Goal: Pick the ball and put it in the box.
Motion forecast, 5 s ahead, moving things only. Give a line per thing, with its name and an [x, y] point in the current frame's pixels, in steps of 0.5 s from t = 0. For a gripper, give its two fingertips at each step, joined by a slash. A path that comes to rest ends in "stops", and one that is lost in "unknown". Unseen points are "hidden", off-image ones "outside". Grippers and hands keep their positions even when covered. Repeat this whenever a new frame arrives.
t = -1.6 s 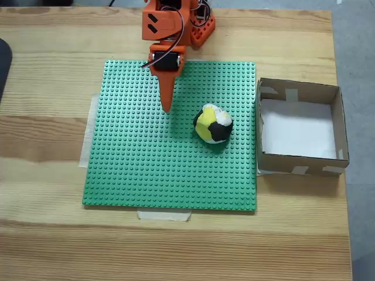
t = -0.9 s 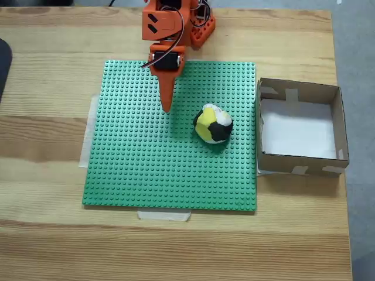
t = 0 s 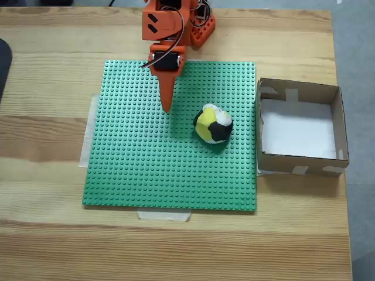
orange robot gripper: [166, 111]/[167, 109] [166, 111]/[167, 109] [166, 111]/[167, 109] [166, 111]/[167, 109] [166, 111]/[167, 109] [167, 111]/[167, 109] [167, 109]/[168, 106] [165, 104]/[165, 102] [177, 102]/[177, 100] [196, 103]/[195, 99] [209, 110]/[206, 99]

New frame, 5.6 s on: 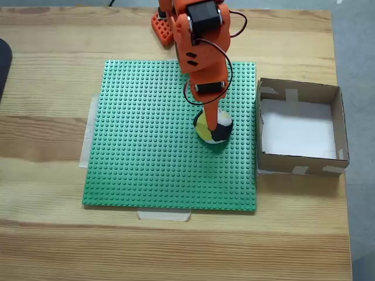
yellow, black and white ball: [213, 124] [213, 124] [213, 124] [214, 124] [216, 119] [219, 113] [236, 108] [266, 96] [281, 94] [290, 97] [292, 106]
orange robot gripper: [212, 129]/[207, 100] [212, 133]/[207, 103] [213, 135]/[208, 106] [216, 133]/[210, 107] [217, 123]/[212, 105] [219, 114]/[216, 102] [236, 107]/[232, 96] [266, 94]/[260, 85] [281, 92]/[275, 83] [290, 96]/[283, 87] [293, 104]/[286, 95]

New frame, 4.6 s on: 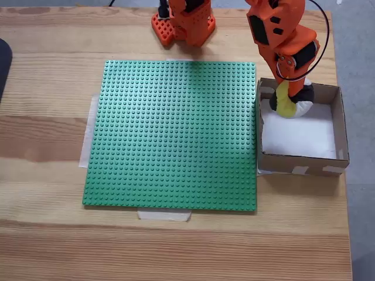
yellow, black and white ball: [292, 98] [292, 108] [301, 110] [310, 113] [308, 120] [301, 126] stops
orange robot gripper: [292, 96]/[284, 87] [293, 106]/[286, 97] [302, 108]/[294, 100] [311, 110]/[302, 102] [314, 118]/[301, 107] [315, 122]/[299, 110] [276, 113]/[264, 101] [221, 106]/[215, 95] [185, 103]/[184, 99] [173, 106]/[173, 104] [167, 110]/[168, 108]

